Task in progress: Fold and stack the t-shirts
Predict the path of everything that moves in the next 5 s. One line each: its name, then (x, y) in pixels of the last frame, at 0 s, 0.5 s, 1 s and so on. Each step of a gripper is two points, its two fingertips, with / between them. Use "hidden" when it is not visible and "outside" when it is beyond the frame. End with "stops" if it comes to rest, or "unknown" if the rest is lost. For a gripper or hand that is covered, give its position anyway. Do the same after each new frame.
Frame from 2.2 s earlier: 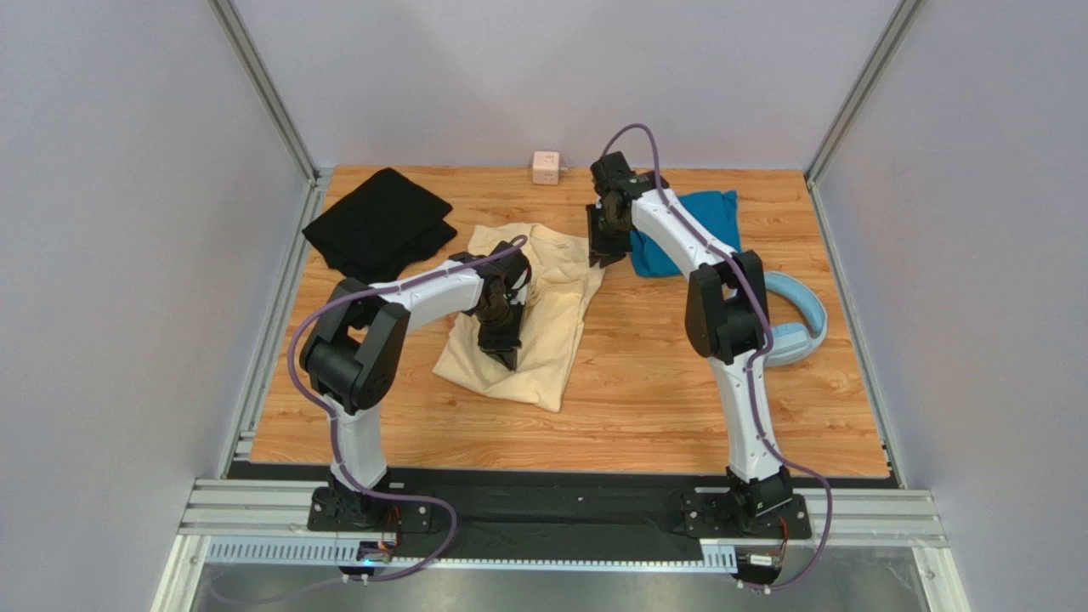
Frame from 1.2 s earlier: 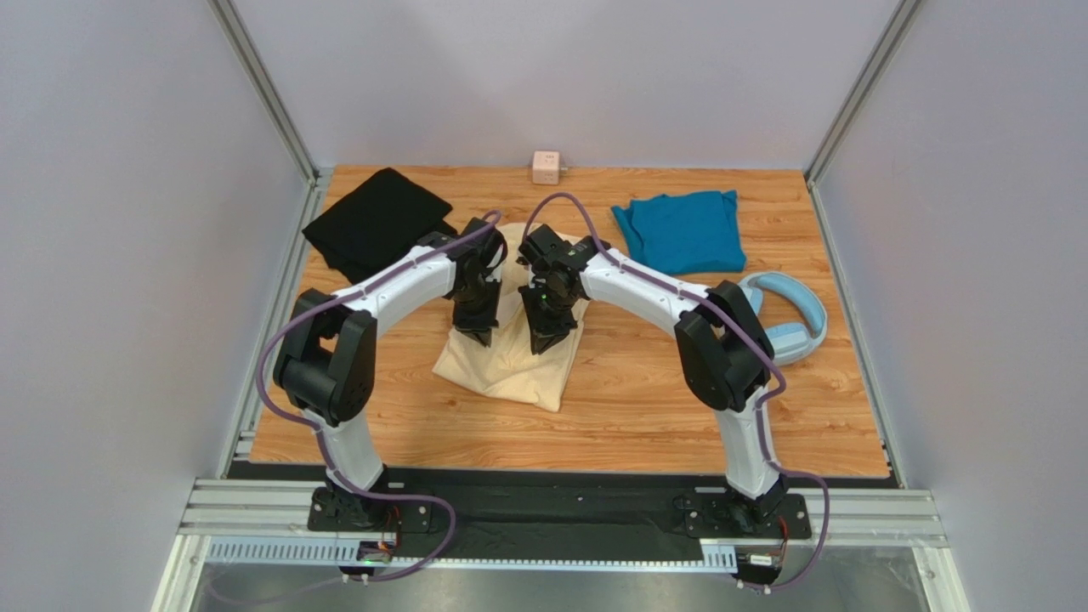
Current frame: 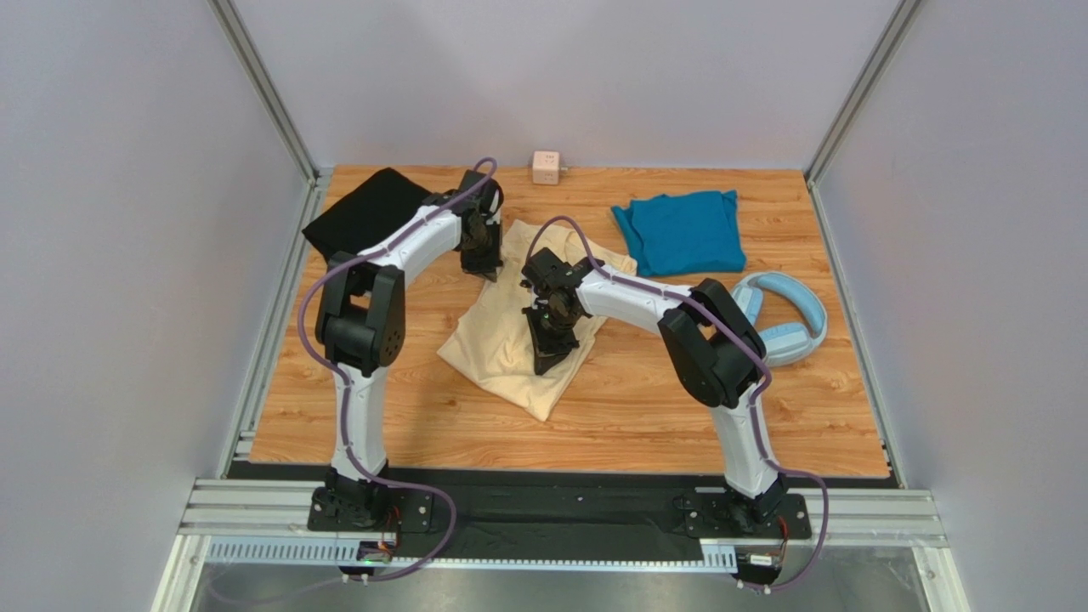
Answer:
cream t-shirt: (534, 316) (546, 317) (554, 318) (554, 318) (552, 319) (547, 323) (556, 324) stops
robot's left gripper: (496, 279)/(496, 279) (488, 283)/(489, 283) (492, 347)/(492, 347) (507, 372)/(507, 372) (512, 391)/(512, 391) (507, 402)/(507, 402) (491, 406)/(491, 406) (465, 404)/(465, 404) (495, 360)/(495, 360) (497, 403)/(507, 401) (516, 404)/(527, 400)
robot's right gripper: (539, 374)/(539, 374) (568, 374)/(568, 374) (581, 331)/(589, 329) (596, 393)/(606, 391) (603, 418)/(603, 418) (614, 413)/(614, 413) (627, 400)/(627, 400) (651, 366)/(652, 366) (631, 327)/(642, 326) (640, 354)/(665, 357) (624, 360)/(649, 366)

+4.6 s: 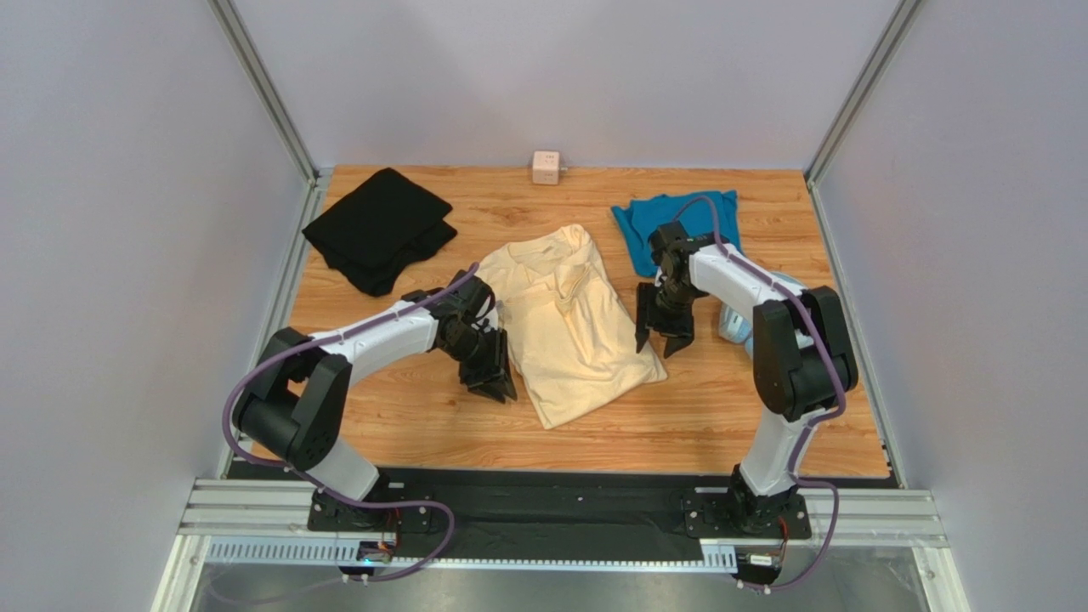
cream t-shirt: (566, 325) (561, 327) (557, 328) (554, 330) (554, 330) (552, 330) (551, 332) (549, 332) (548, 330) (540, 298) (538, 265)
robot's left gripper: (506, 399)/(516, 397) (517, 408)/(528, 403) (516, 410)/(527, 405) (493, 409)/(505, 405) (493, 411)/(505, 406) (498, 419)/(509, 413) (505, 415)/(515, 409) (509, 415)/(517, 410) (510, 409)/(510, 409) (504, 348)/(504, 348) (492, 283)/(492, 283)
robot's right gripper: (638, 351)/(663, 355) (619, 362)/(644, 370) (611, 376)/(635, 385) (611, 378)/(634, 387) (611, 380)/(634, 389) (611, 394)/(636, 405) (605, 397)/(629, 408) (596, 402)/(620, 412) (605, 405)/(605, 405) (589, 340)/(590, 341) (576, 284)/(577, 284)

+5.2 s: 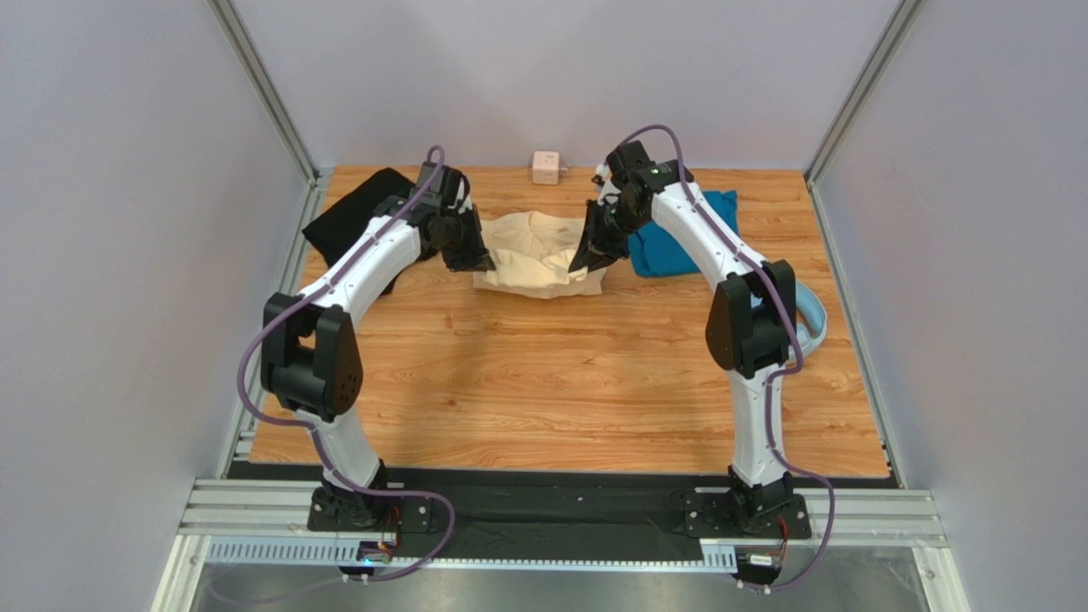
cream t-shirt: (539, 255) (541, 238) (538, 231) stops
robot's left gripper: (492, 267)/(492, 267) (504, 232)/(504, 232) (494, 215)/(494, 215) (479, 228)/(487, 224) (454, 225)/(462, 221) (508, 207)/(511, 205) (514, 241)/(514, 241) (503, 257)/(503, 257) (495, 275)/(495, 275) (485, 291)/(485, 291) (498, 268)/(499, 268)
robot's right gripper: (576, 272)/(577, 272) (577, 240)/(578, 240) (564, 205)/(567, 207) (568, 187)/(586, 207) (581, 195)/(597, 211) (541, 175)/(557, 186) (541, 228)/(557, 238) (553, 237)/(559, 240) (568, 256)/(568, 256) (570, 269)/(577, 272) (558, 241)/(570, 246)

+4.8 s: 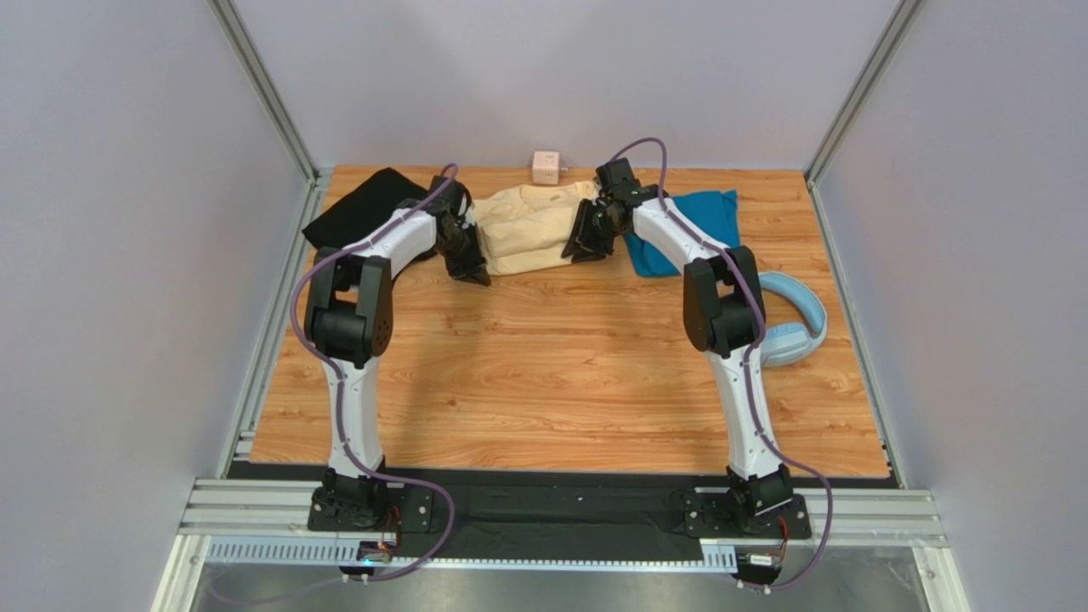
robot's left gripper: (490, 283)/(490, 282) (508, 246)/(510, 246) (509, 253)/(510, 253) (509, 255)/(510, 255) (509, 260)/(510, 260) (513, 229)/(515, 229) (514, 231)/(516, 230) (503, 214)/(505, 213) (500, 204)/(502, 203) (486, 173)/(488, 172) (519, 199)/(519, 199)
robot's right gripper: (565, 256)/(573, 260) (548, 233)/(566, 242) (543, 219)/(556, 227) (542, 208)/(548, 212) (536, 158)/(550, 170) (548, 170)/(559, 182) (549, 194)/(561, 203) (534, 202)/(546, 209) (517, 233)/(529, 240) (518, 233)/(530, 241) (530, 241)/(530, 241)

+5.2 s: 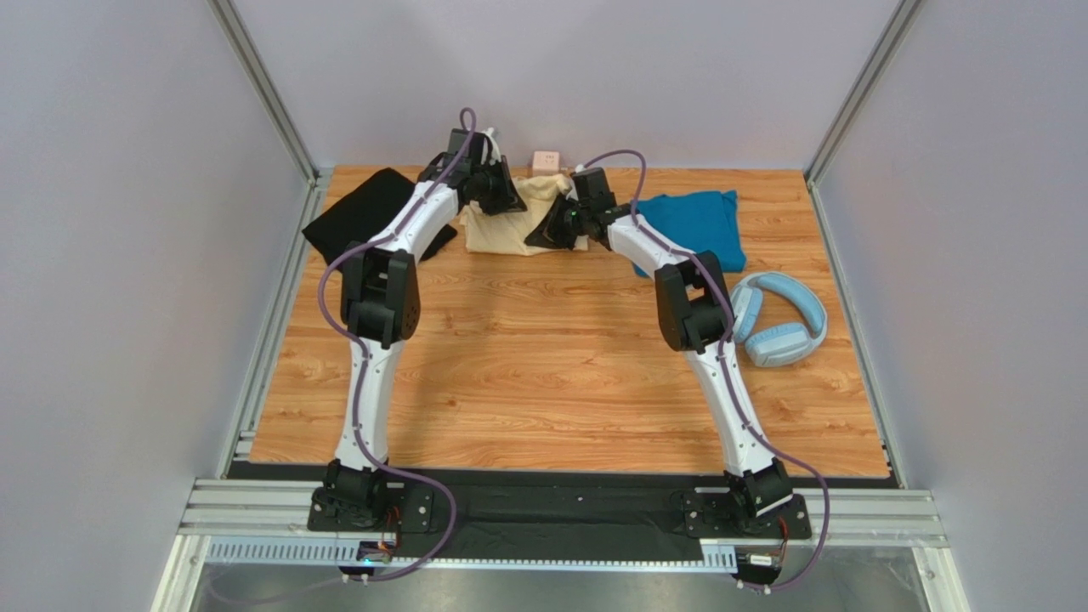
cream t-shirt: (525, 216) (525, 220) (524, 221) (520, 222) (524, 224) (529, 224) (538, 237) (541, 293) (543, 333) stops
robot's left gripper: (525, 207)/(525, 207) (517, 206)/(517, 206) (491, 192)/(491, 192) (478, 203)/(478, 203) (485, 190)/(485, 190) (510, 225)/(510, 225) (490, 238)/(490, 238) (503, 298)/(503, 298) (475, 339)/(475, 339) (477, 301)/(477, 301) (501, 312)/(501, 312)
robot's right gripper: (531, 242)/(531, 242) (533, 252)/(533, 252) (529, 275)/(529, 275) (539, 296)/(539, 296) (542, 192)/(542, 192) (556, 222)/(556, 222) (565, 233)/(565, 233) (564, 294)/(564, 294) (577, 345)/(577, 345) (573, 315)/(573, 315) (574, 309)/(574, 309)

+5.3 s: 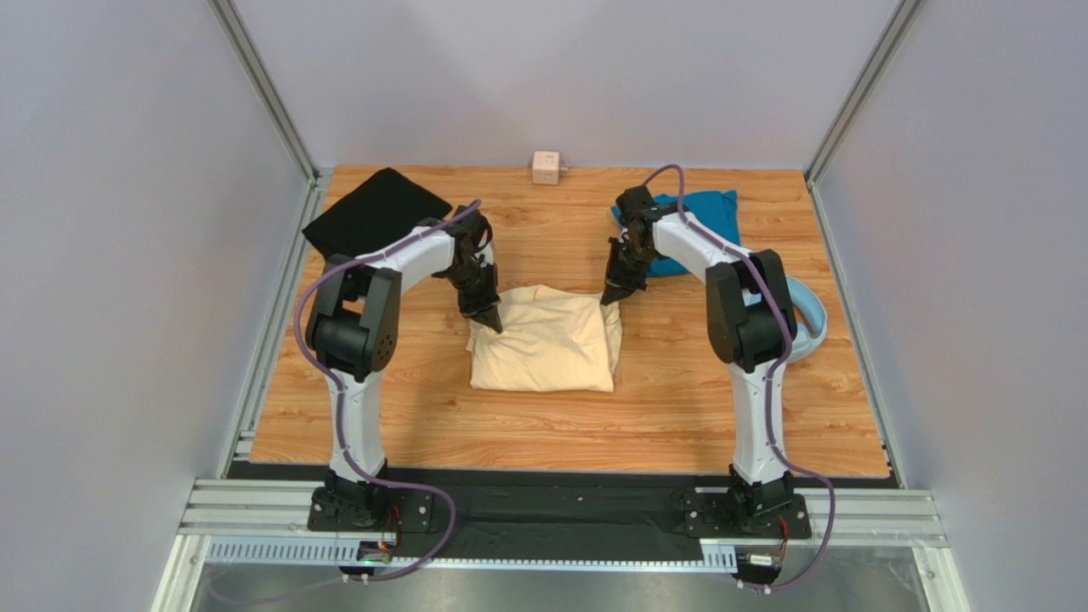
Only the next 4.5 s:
robot's left gripper: (500, 329)/(500, 329) (490, 299)/(490, 299) (497, 275)/(501, 273) (464, 285)/(468, 283) (473, 314)/(475, 313) (485, 367)/(485, 367) (484, 364)/(484, 364) (480, 366)/(480, 366) (478, 378)/(478, 378) (477, 385)/(477, 385)
robot's right gripper: (604, 303)/(604, 303) (604, 305)/(604, 305) (582, 263)/(588, 266) (533, 295)/(534, 296) (547, 324)/(547, 324) (548, 327)/(548, 327) (513, 269)/(513, 270) (497, 313)/(497, 313) (501, 303)/(501, 303) (507, 291)/(507, 291)

